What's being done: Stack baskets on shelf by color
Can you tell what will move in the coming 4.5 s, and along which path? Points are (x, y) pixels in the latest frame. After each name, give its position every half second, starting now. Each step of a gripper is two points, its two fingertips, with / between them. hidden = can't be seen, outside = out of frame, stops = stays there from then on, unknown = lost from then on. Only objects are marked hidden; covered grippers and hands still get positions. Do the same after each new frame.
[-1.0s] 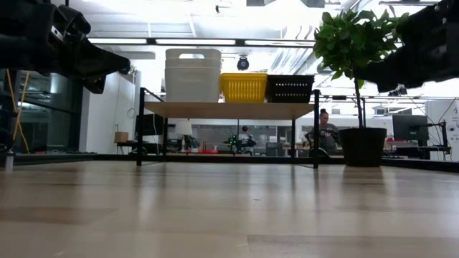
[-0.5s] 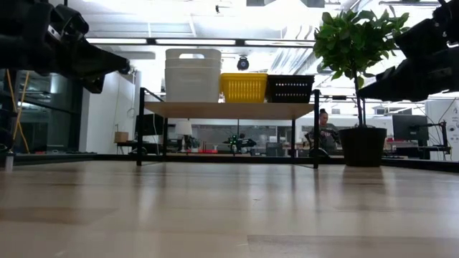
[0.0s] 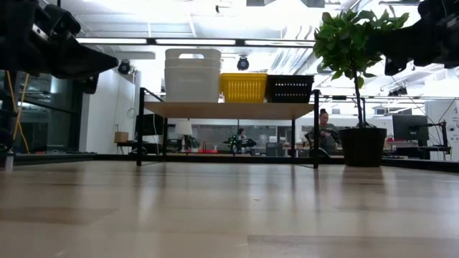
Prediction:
robot's left gripper: (117, 65)/(117, 65) (115, 55)/(115, 55) stops
robot's right gripper: (366, 41)/(366, 41) (367, 49)/(367, 49) stops

